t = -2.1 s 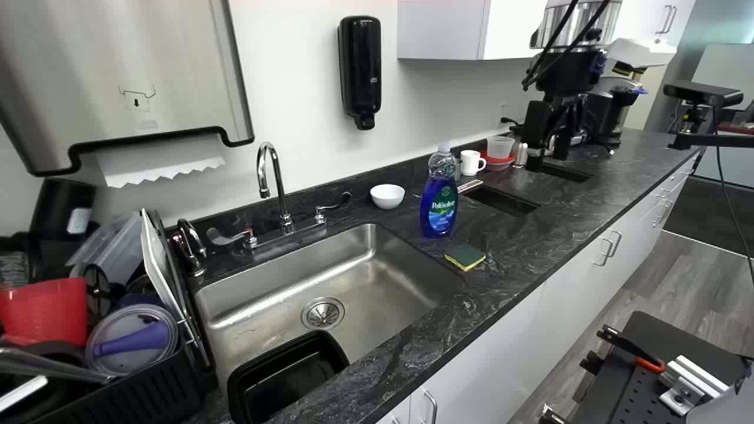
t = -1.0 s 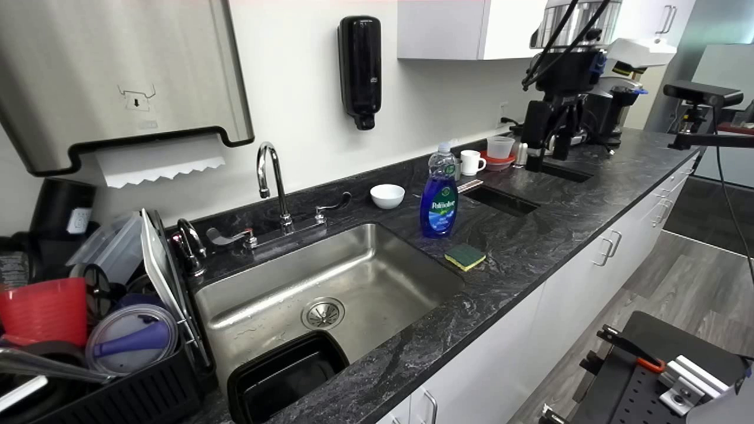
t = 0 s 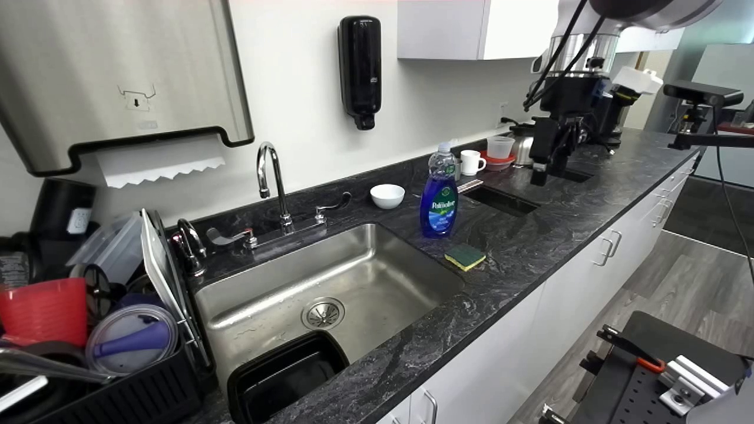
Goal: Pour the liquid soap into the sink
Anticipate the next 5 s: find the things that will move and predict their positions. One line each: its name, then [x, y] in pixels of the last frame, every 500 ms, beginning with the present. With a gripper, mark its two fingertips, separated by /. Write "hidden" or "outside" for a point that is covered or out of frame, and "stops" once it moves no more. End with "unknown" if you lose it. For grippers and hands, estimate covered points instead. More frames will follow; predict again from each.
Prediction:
gripper: [554, 177]/[537, 186] [536, 188]/[528, 193] [530, 190]/[526, 194] [523, 191]/[517, 193] [521, 191]/[514, 193] [512, 202]/[503, 203] [500, 208]/[497, 213] [509, 195]/[513, 204] [500, 187]/[508, 194] [490, 191]/[502, 195] [486, 192]/[498, 195]

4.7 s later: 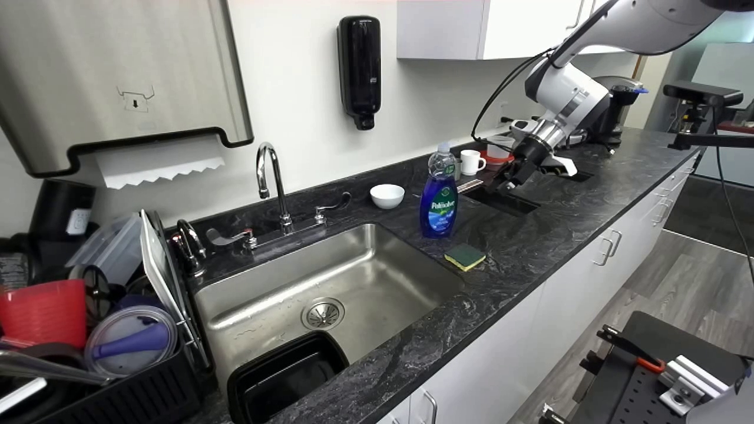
gripper: [487, 193]/[499, 196] [487, 192]/[498, 195] [487, 192]/[498, 195] [487, 191]/[499, 195] [480, 190]/[494, 199] [469, 200]/[484, 213] [462, 187]/[479, 200] [453, 188]/[470, 202] [442, 194]/[461, 207] stops

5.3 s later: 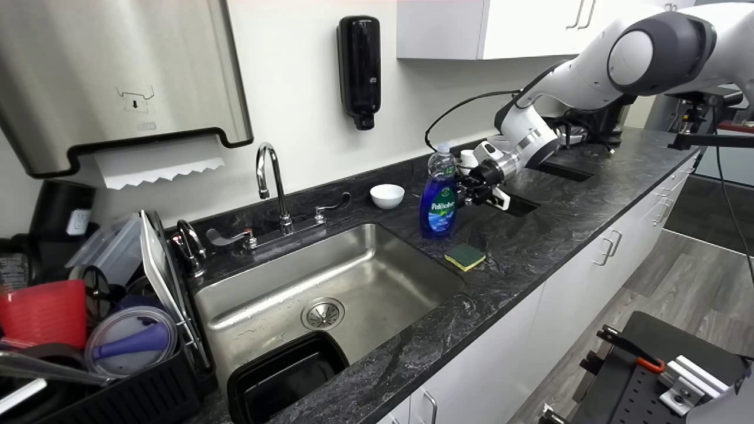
blue dish soap bottle: [439, 198] [439, 198] [439, 198] [441, 199] [440, 199] [438, 199] [434, 197] [429, 196] [431, 206] [430, 215] [428, 219]
gripper: [435, 194]/[455, 207] [432, 195]/[451, 208] [431, 196]/[450, 208] [430, 199]/[442, 207] [431, 200]/[441, 206] [429, 201]/[439, 206] [424, 201]/[435, 207] [423, 201]/[434, 206] [428, 204]/[440, 209] [427, 212]/[439, 217] [422, 216]/[434, 220]

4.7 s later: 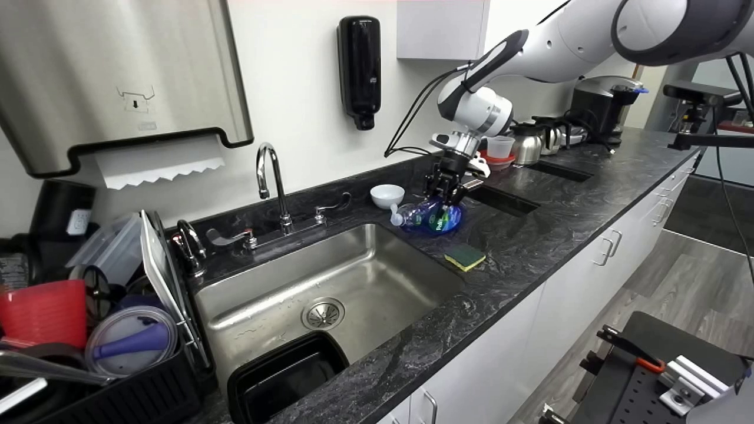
gripper: [426, 213]/[437, 218] [421, 217]/[433, 222] [422, 217]/[434, 222] [425, 215]/[436, 220] [426, 215]/[437, 220] [426, 215]/[437, 220] [426, 215]/[437, 220] [429, 214]/[440, 219] [432, 212]/[443, 217] [436, 211]/[447, 216] [435, 211]/[454, 219]

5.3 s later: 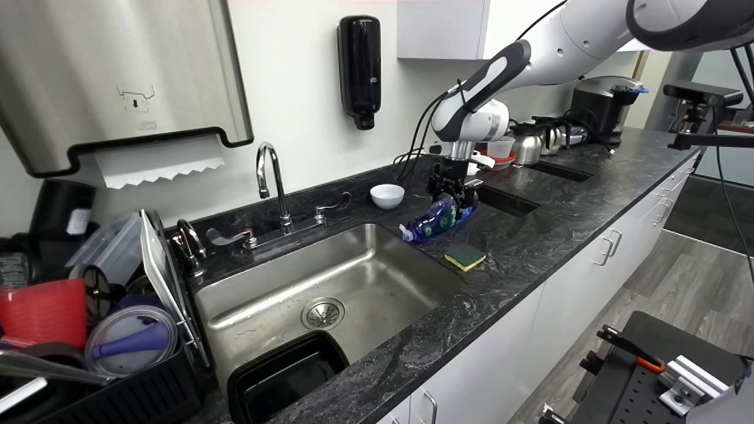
blue dish soap bottle: [442, 216] [442, 217] [442, 217] [444, 217] [446, 217] [448, 218] [449, 214] [445, 204] [440, 201] [433, 201] [427, 202]
gripper: [434, 210]/[457, 220] [425, 209]/[448, 219] [420, 214]/[444, 223] [413, 220]/[437, 229] [416, 225]/[435, 233] [418, 226]/[432, 232] [420, 219]/[432, 224] [419, 198]/[431, 203] [415, 191]/[427, 197] [412, 185]/[424, 192] [405, 181]/[418, 187]

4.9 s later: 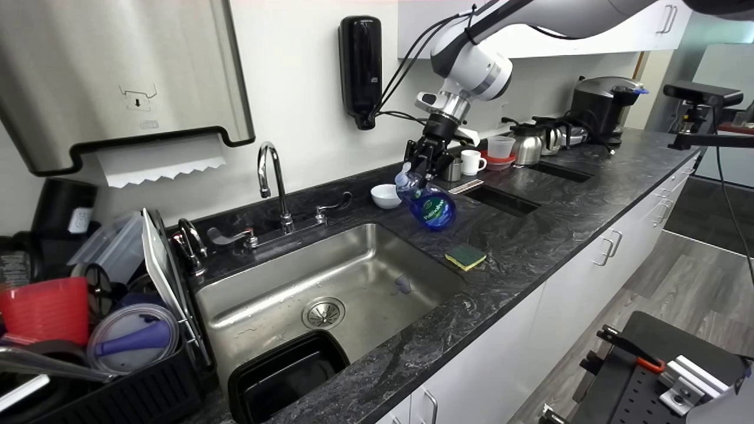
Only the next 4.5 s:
blue dish soap bottle: [428, 201] [424, 202] [423, 203] [422, 204] [422, 208] [426, 215] [437, 217] [446, 216] [451, 212] [453, 213]
gripper: [407, 182]/[420, 188] [405, 180]/[418, 185] [405, 180]/[418, 185] [404, 181]/[417, 186] [403, 183]/[418, 188] [407, 186]/[423, 191] [423, 186]/[440, 191] [438, 180]/[454, 186] [446, 176]/[461, 182] [450, 176]/[464, 182]

